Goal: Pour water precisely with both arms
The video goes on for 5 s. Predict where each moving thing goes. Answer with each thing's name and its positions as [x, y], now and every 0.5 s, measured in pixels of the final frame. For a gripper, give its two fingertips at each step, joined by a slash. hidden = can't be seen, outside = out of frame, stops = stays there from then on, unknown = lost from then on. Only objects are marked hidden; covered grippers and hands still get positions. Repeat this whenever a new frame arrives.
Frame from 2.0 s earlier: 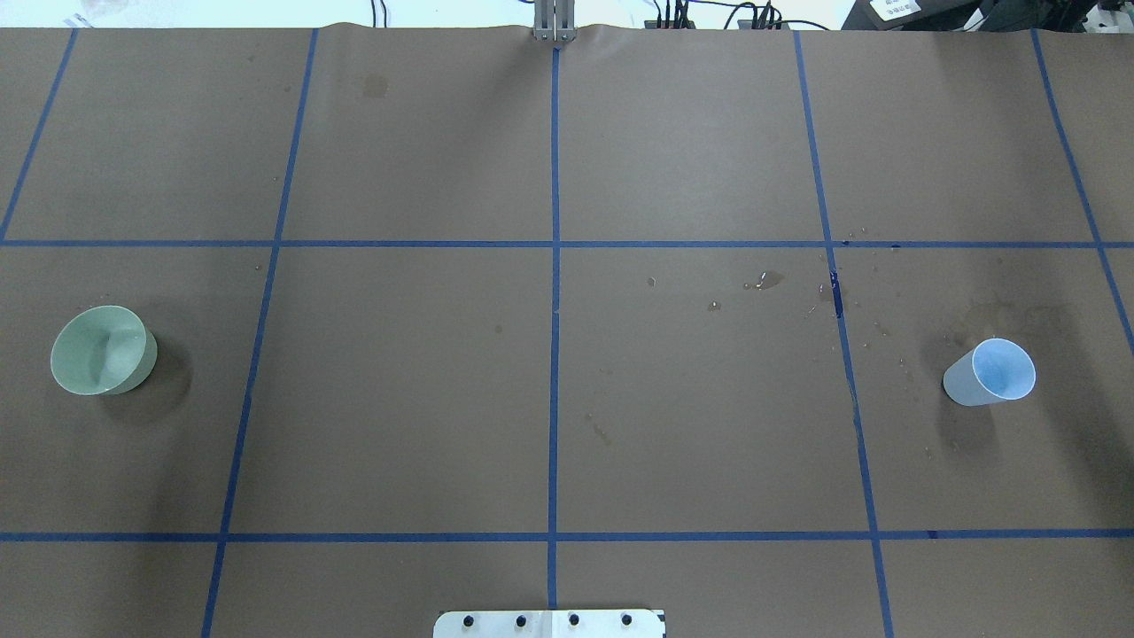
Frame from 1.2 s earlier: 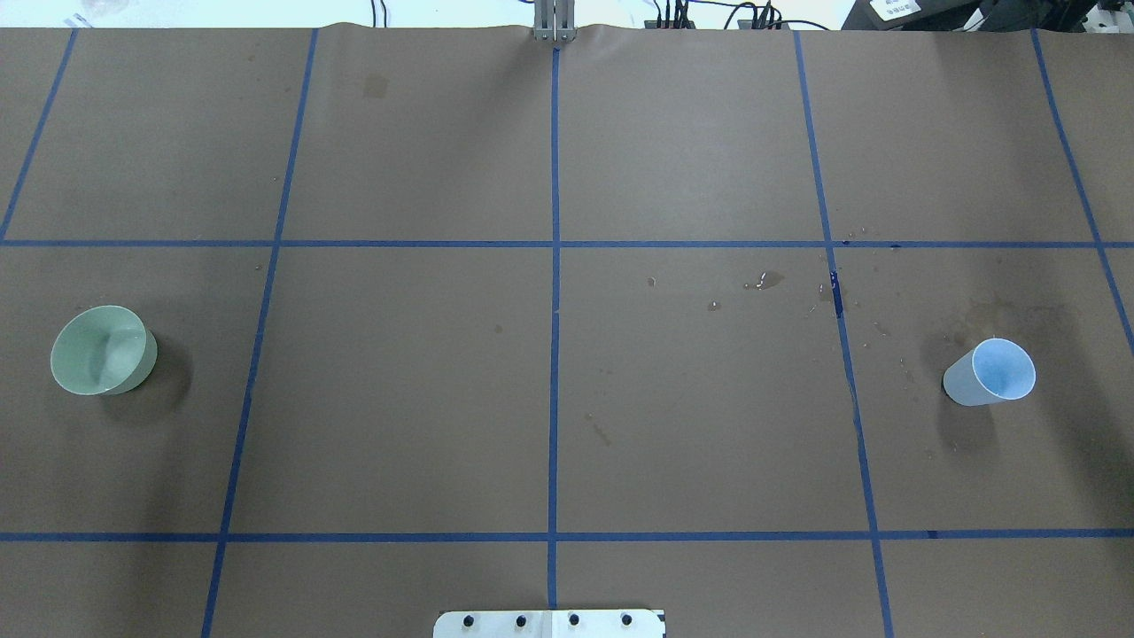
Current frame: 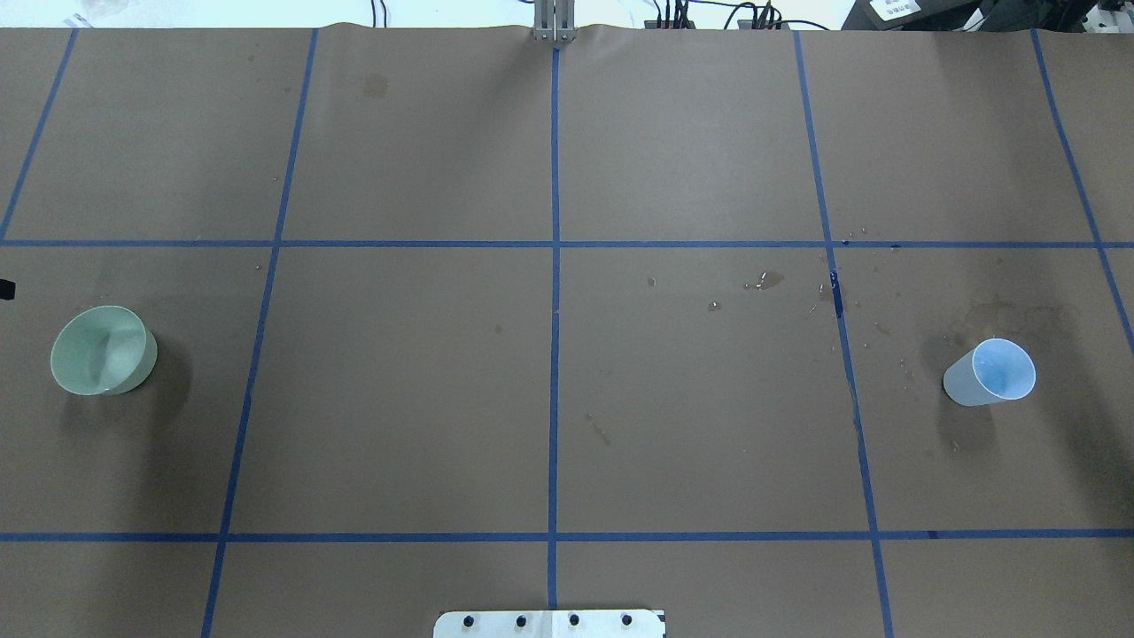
pale green bowl: [103, 351] [103, 351] [103, 351] [103, 351] [104, 349] [123, 349] [207, 283] [402, 252] [506, 266] [551, 277] [558, 283]
robot's left gripper: outside/[9, 291] outside/[59, 328] [23, 353]/[81, 350] [39, 363]/[82, 361] [55, 365]/[77, 363] [77, 360]/[78, 360] [161, 288]/[162, 288] [355, 258]/[356, 257] [477, 277]/[478, 277] [518, 292]/[520, 291] [500, 284]/[539, 269]

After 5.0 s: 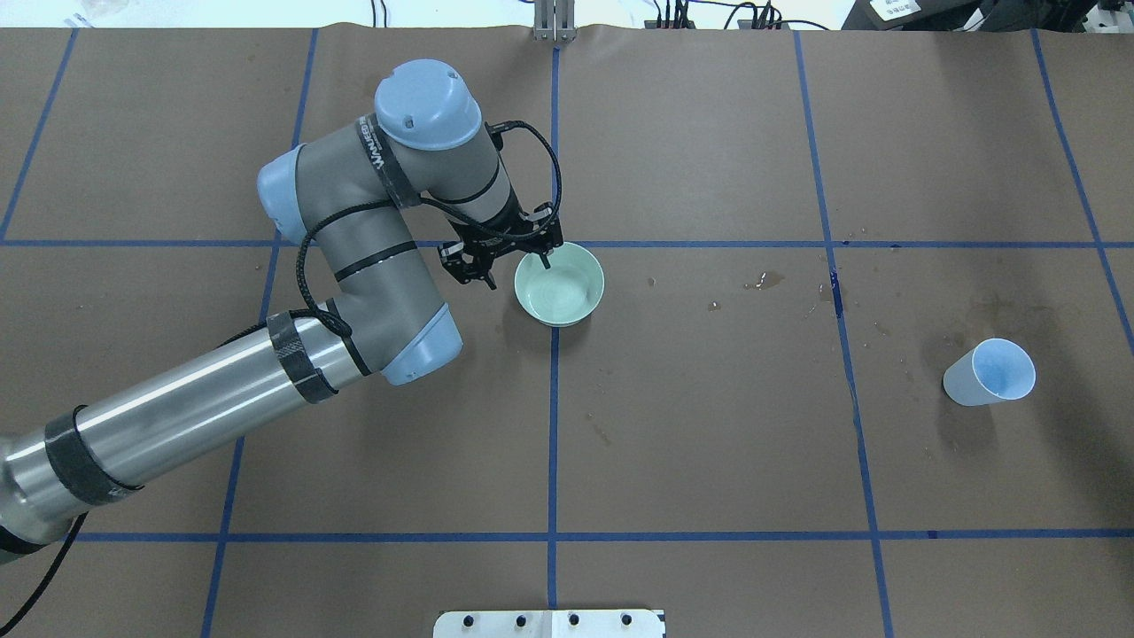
robot's left gripper: [498, 282]/[540, 266] [437, 217]/[504, 190] [359, 201]/[430, 177] [334, 196]/[405, 171] [307, 192]/[378, 166] [297, 199]/[368, 174] stops
robot's right gripper: outside outside outside [1064, 355]/outside [986, 403]/[1068, 426] [963, 406]/[1040, 425] [958, 389]/[1034, 404] [955, 380]/[1031, 393] [950, 382]/[1024, 393] stops

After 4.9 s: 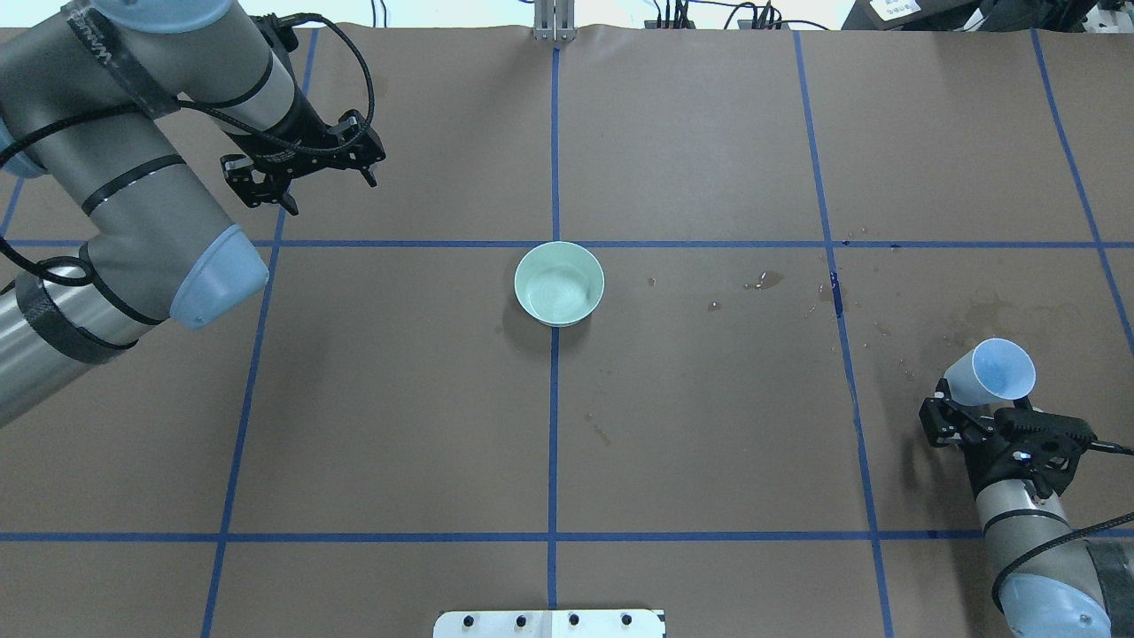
light blue cup: [990, 372] [990, 372] [996, 370] [1003, 370] [1004, 360] [1011, 328] [980, 296] [908, 279] [839, 272] [758, 276] [662, 283]
robot's left gripper: [298, 207]/[369, 181] [299, 206]/[370, 181] [299, 206]/[370, 181] [300, 207]/[371, 182] [299, 207]/[370, 182] [300, 207]/[371, 182] [299, 205]/[370, 179] [296, 202]/[368, 177] [274, 197]/[347, 174] [173, 186]/[251, 180] [90, 176]/[169, 180]
robot's right gripper: [942, 382]/[1015, 393] [946, 380]/[1019, 392] [954, 374]/[1027, 386] [959, 369]/[1029, 381] [964, 360]/[1020, 370] [968, 330]/[1025, 340] [948, 305]/[1006, 303] [875, 297]/[926, 285] [803, 296]/[849, 272] [728, 302]/[770, 272] [635, 313]/[677, 280]

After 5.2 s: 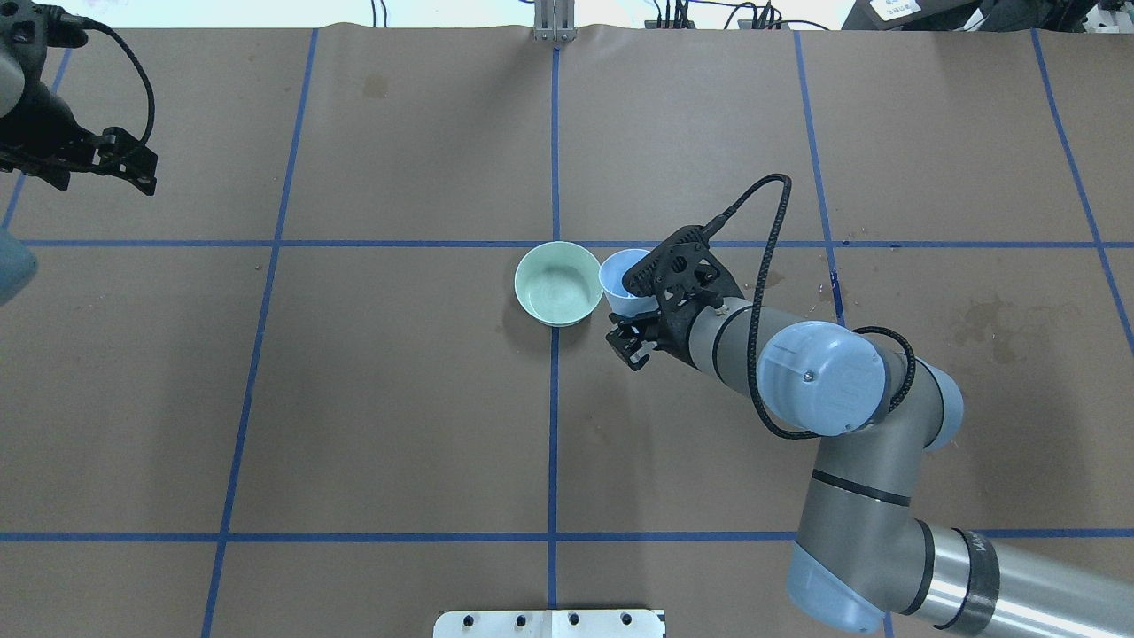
light blue cup: [631, 285] [614, 293] [602, 300] [597, 305] [594, 307] [593, 305] [592, 303] hidden hidden hidden hidden
robot's left gripper: [71, 181]/[151, 187] [52, 192]/[133, 199] [49, 194]/[130, 201] [47, 196]/[128, 203] [46, 197]/[127, 203] stops
robot's right gripper: [617, 317]/[658, 283] [595, 328]/[634, 292] [597, 336]/[633, 301] [582, 334]/[618, 298] [581, 331]/[615, 294] [586, 331]/[618, 293] [587, 332]/[619, 292] [594, 335]/[625, 294] [589, 333]/[620, 291] [581, 328]/[612, 286] [576, 327]/[607, 285]

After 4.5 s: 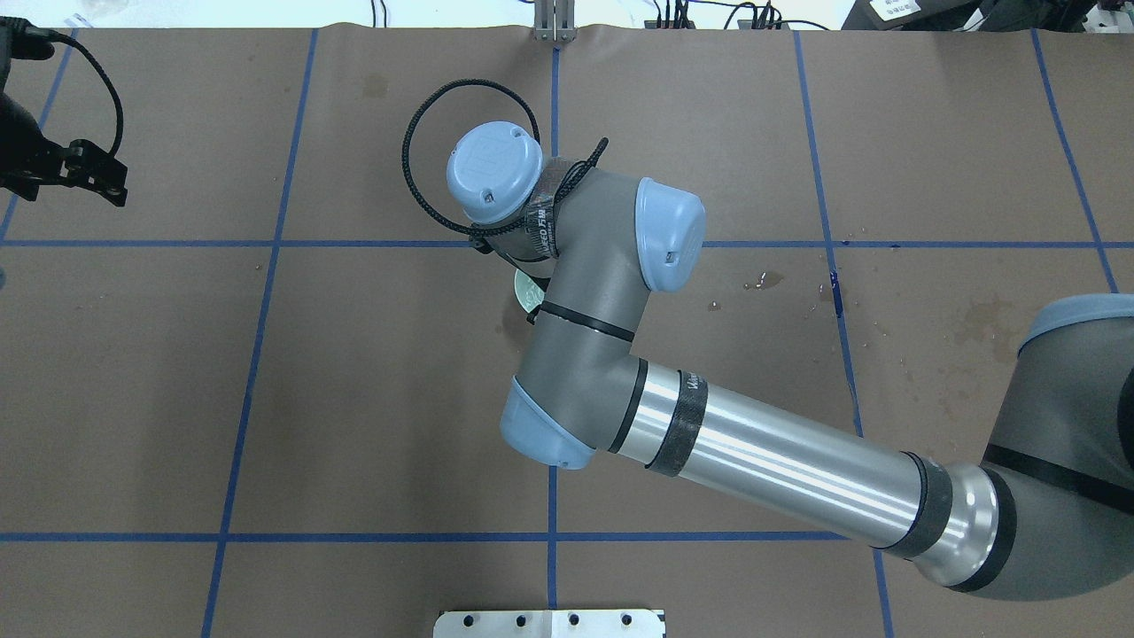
light blue cup: hidden hidden hidden [603, 275] [651, 224] [809, 185] [998, 174] [1093, 193] [1102, 233] [1069, 270] [1053, 288]
robot's right gripper: [581, 328]/[612, 286] [576, 327]/[607, 285] [582, 328]/[615, 287] [580, 305]/[620, 268] [619, 254]/[665, 226] [772, 215]/[827, 199] [968, 189]/[1033, 187] [1081, 202]/outside [1069, 232]/[1128, 250] [1019, 269]/[1074, 283] [1009, 286]/[1063, 299]

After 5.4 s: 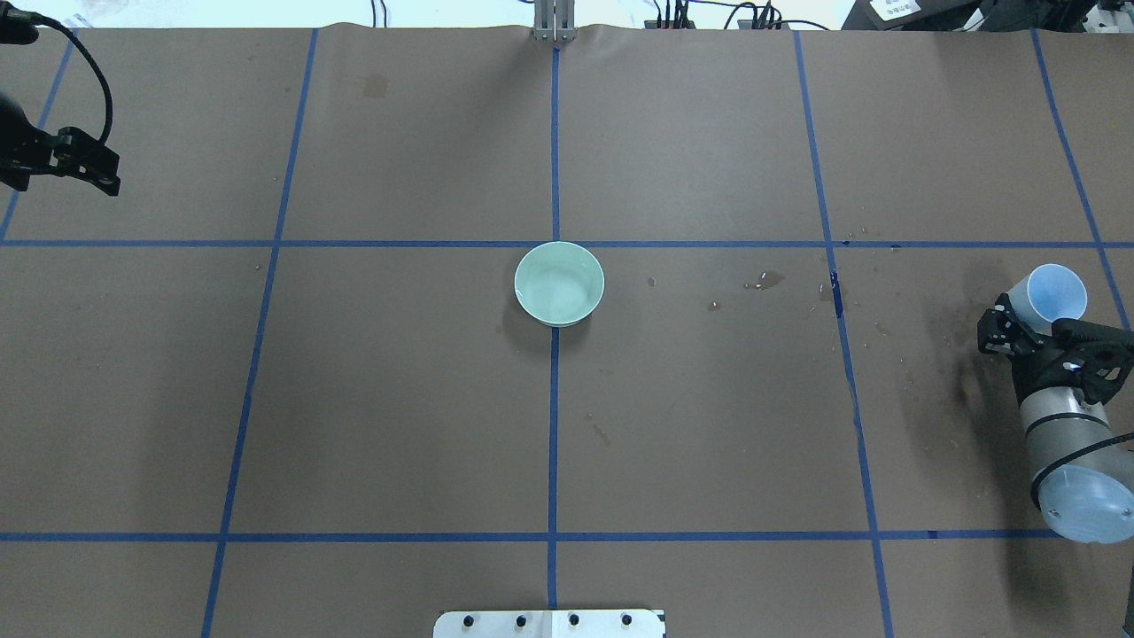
robot's left gripper: [29, 183]/[113, 188] [29, 183]/[113, 188] [29, 183]/[113, 188] [29, 183]/[113, 188] [29, 183]/[113, 188] [28, 183]/[112, 188] [22, 186]/[107, 191] [22, 187]/[106, 192] [91, 185]/[172, 181] [248, 212]/[320, 195] [381, 232]/[444, 208]
robot's right gripper: [1003, 297]/[1056, 308] [1005, 305]/[1058, 315] [1007, 306]/[1062, 317] [997, 306]/[1067, 320] [1004, 309]/[1075, 323] [1026, 314]/[1100, 328] [1026, 312]/[1102, 325] [1015, 299]/[1097, 305] [1051, 268]/outside [1095, 248]/outside [1120, 218]/outside

